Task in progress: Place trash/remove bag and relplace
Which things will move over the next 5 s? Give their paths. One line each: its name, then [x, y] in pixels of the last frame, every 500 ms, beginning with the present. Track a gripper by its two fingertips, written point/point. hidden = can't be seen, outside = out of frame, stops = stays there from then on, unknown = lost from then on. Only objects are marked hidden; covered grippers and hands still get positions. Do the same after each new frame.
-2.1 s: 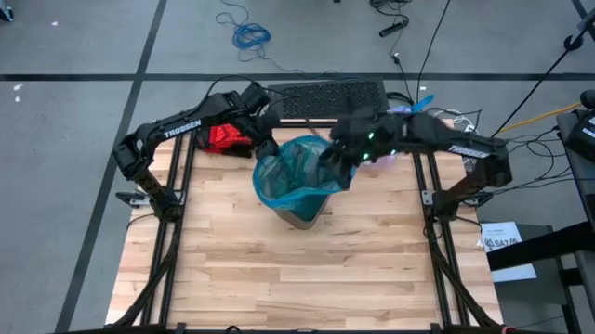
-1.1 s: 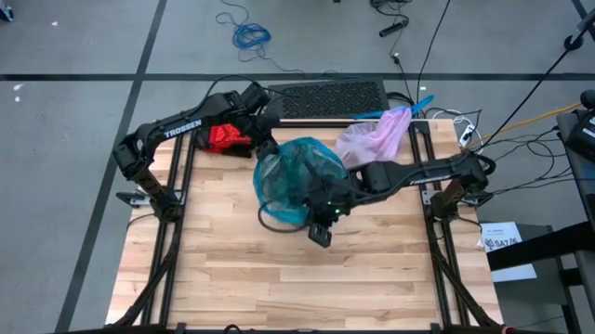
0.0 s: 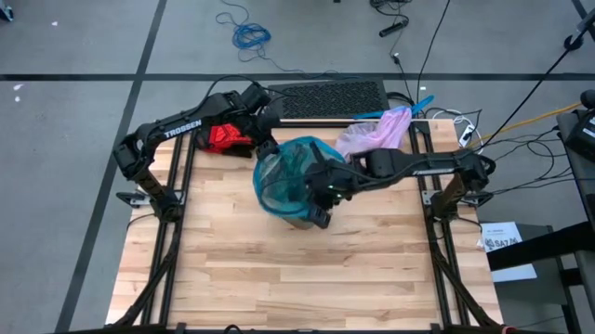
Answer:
robot's left gripper: [278, 148]/[280, 153] [278, 148]/[280, 153] [278, 149]/[280, 153] [278, 148]/[280, 153] [278, 148]/[280, 152] [278, 148]/[280, 152] [278, 147]/[280, 152] [279, 146]/[280, 148] [280, 140]/[282, 145] [271, 127]/[273, 134] [259, 162]/[259, 162]
robot's right gripper: [307, 200]/[307, 200] [310, 225]/[310, 225] [314, 225]/[314, 225] [324, 229]/[324, 229] [323, 219]/[323, 219] [325, 204]/[325, 204] [324, 220]/[324, 220] [324, 211]/[324, 211] stops

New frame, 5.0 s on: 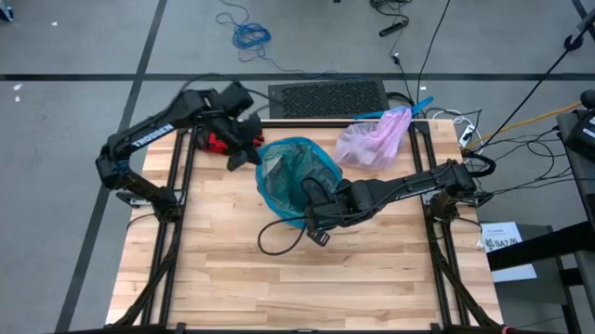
blue trash bag: [297, 179] [297, 181] [297, 182] [300, 180] [306, 177] [307, 175] [307, 173] stops
robot's left gripper: [260, 164]/[260, 164] [255, 185]/[255, 185] [252, 185]/[252, 185] [264, 190]/[264, 190] [272, 187]/[272, 187] [273, 171]/[273, 171] [268, 163]/[268, 163] [276, 165]/[276, 165] [279, 186]/[279, 186] stops
robot's right gripper: [322, 213]/[322, 213] [322, 213]/[322, 213] [322, 213]/[322, 213] [322, 206]/[322, 206] [322, 212]/[322, 212] [332, 195]/[332, 195] [325, 136]/[328, 134] [320, 144]/[327, 139] [327, 132]/[328, 132] [336, 136]/[336, 136] [337, 148]/[337, 148]

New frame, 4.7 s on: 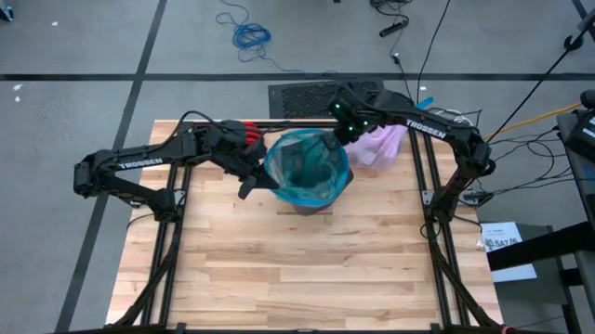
robot's right gripper: [336, 142]/[336, 142] [341, 153]/[341, 153] [353, 155]/[358, 152] [355, 160]/[359, 150] [353, 190]/[353, 178] [343, 187]/[342, 175] [351, 189]/[351, 188] [352, 185]/[352, 185] [346, 193]/[346, 193] [345, 205]/[345, 205] [365, 189]/[368, 186]

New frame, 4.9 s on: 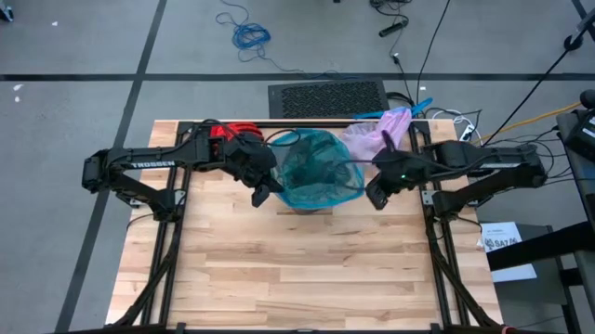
robot's left gripper: [282, 190]/[282, 190] [282, 190]/[282, 190] [282, 188]/[282, 188] [283, 197]/[283, 197] [280, 202]/[280, 202] [280, 190]/[280, 190] [270, 186]/[270, 186] [285, 207]/[285, 207] [290, 213]/[290, 213] [283, 210]/[283, 210] [265, 171]/[265, 171]
robot's right gripper: [364, 191]/[366, 189] [356, 176]/[361, 174] [342, 186]/[342, 186] [344, 198]/[344, 198] [344, 200]/[344, 200] [344, 200]/[344, 200] [345, 203]/[345, 203] stops

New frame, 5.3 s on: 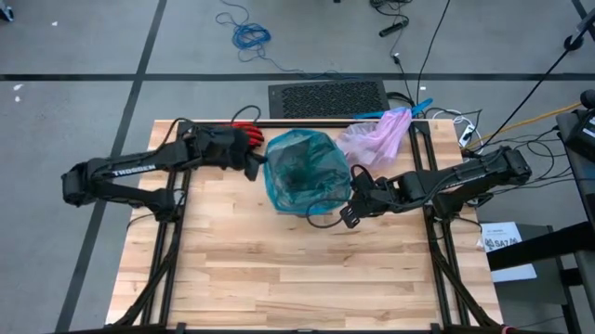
robot's left gripper: [266, 160]/[266, 160] [271, 173]/[271, 173] [262, 159]/[262, 159] [262, 156]/[262, 156] [267, 161]/[267, 161] [274, 174]/[274, 174] [274, 176]/[274, 176] [274, 177]/[274, 177] [272, 178]/[272, 178] [272, 173]/[272, 173] [259, 178]/[259, 178]
robot's right gripper: [348, 203]/[348, 203] [349, 204]/[349, 204] [357, 199]/[357, 199] [343, 187]/[343, 187] [342, 188]/[342, 188] [342, 207]/[342, 207] [372, 151]/[372, 151] [335, 149]/[335, 149] [324, 172]/[324, 172] [332, 167]/[332, 167] [341, 163]/[341, 163]

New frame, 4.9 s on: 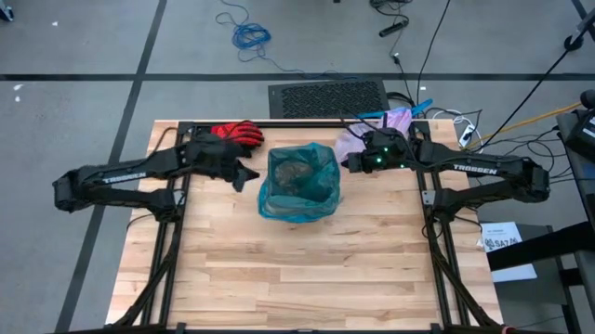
robot's left gripper: [259, 175]/[259, 175] [269, 203]/[269, 203] [274, 213]/[274, 213] [276, 211]/[276, 211] [276, 211]/[276, 211] [276, 208]/[276, 208] [275, 207]/[275, 207] [275, 207]/[275, 207] [277, 206]/[277, 206] [277, 204]/[277, 204] [277, 200]/[277, 200]
robot's right gripper: [341, 164]/[341, 164] [340, 162]/[340, 162] [340, 162]/[340, 162] [342, 177]/[342, 177] [343, 192]/[343, 192] [333, 196]/[333, 196] [338, 197]/[338, 197] [333, 163]/[333, 163] [299, 166]/[299, 166] [298, 178]/[298, 178] [303, 184]/[303, 184]

